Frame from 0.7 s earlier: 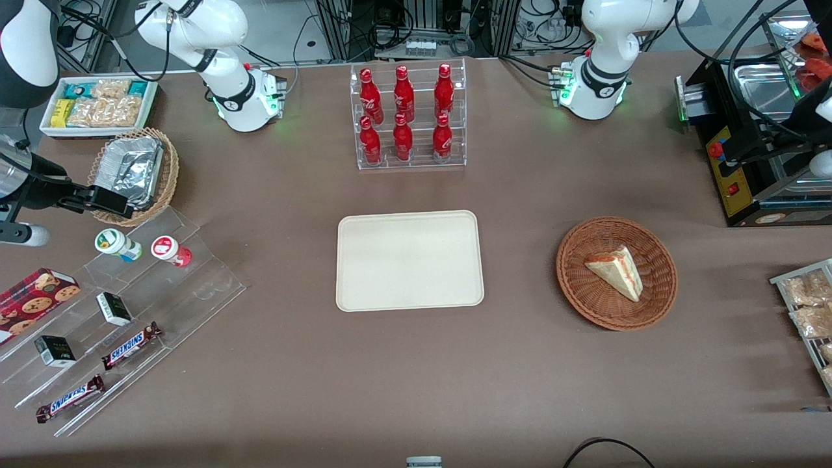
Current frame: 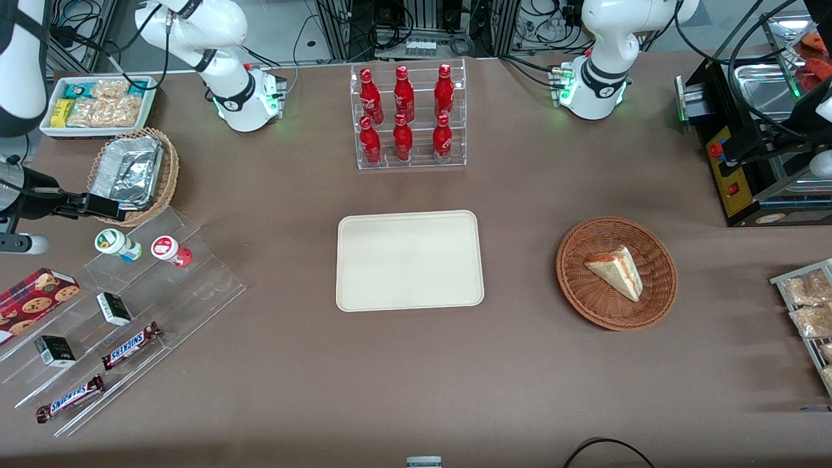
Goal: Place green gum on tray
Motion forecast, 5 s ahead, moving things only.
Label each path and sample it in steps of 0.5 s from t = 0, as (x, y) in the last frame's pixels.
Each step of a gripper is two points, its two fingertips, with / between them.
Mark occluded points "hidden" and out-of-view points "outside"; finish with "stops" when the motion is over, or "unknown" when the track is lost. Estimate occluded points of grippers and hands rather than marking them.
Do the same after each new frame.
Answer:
green gum bottle with white lid: (118, 244) (118, 244) (118, 244) (118, 244) (118, 244) (118, 244) (118, 244) (115, 240) (111, 233) (166, 224) (269, 222)
gripper: (82, 215)/(124, 217) (75, 243)/(118, 227) (86, 243)/(124, 224) (91, 250)/(129, 231) (94, 254)/(131, 234) (95, 254)/(131, 234) (96, 253)/(132, 233) (108, 249)/(130, 236) (94, 243)/(117, 228) (150, 231)/(174, 216) (257, 220)/(282, 211)

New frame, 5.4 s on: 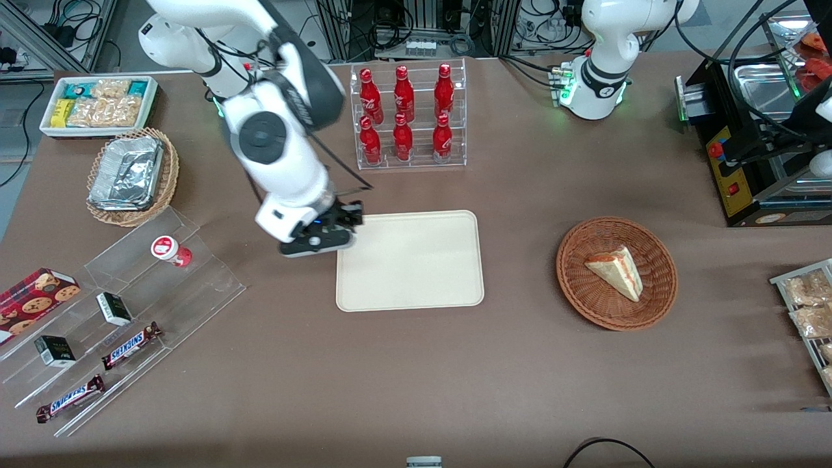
green gum bottle with white lid: (341, 231) (390, 245) (396, 247) (402, 250) stops
gripper: (328, 234)/(353, 229) (380, 247)/(403, 245) (392, 256)/(413, 255) (398, 252)/(419, 251) (394, 252)/(421, 251) (352, 242)/(388, 241) (241, 215)/(279, 210) (146, 189)/(187, 186) (95, 183)/(139, 183) (77, 197)/(124, 197) (67, 202)/(114, 203)

